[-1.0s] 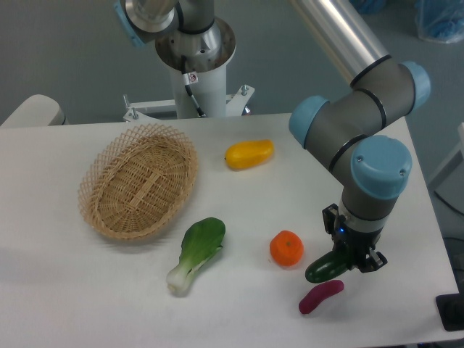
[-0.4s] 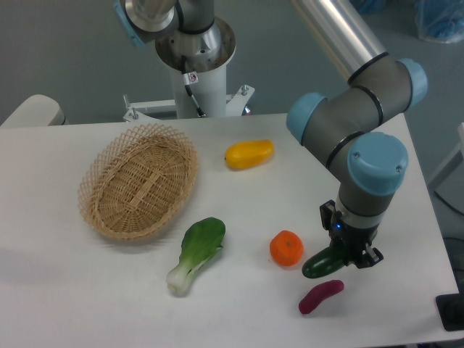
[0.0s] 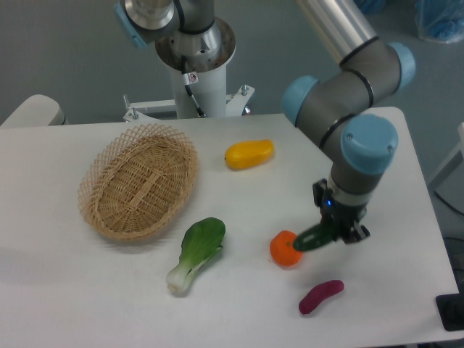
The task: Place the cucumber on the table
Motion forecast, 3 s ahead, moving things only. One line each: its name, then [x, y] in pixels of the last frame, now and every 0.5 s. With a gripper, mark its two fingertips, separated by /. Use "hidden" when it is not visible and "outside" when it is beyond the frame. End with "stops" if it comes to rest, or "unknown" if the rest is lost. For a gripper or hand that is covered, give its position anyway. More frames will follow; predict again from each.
dark green cucumber: [328, 233] [313, 197] [287, 185] [276, 185] stops
gripper: [332, 233]/[331, 233] [318, 197]/[317, 196] [289, 187]/[288, 185] [279, 195]/[270, 175] [285, 202]/[270, 170] [314, 216]/[296, 183] [343, 247]/[317, 213]

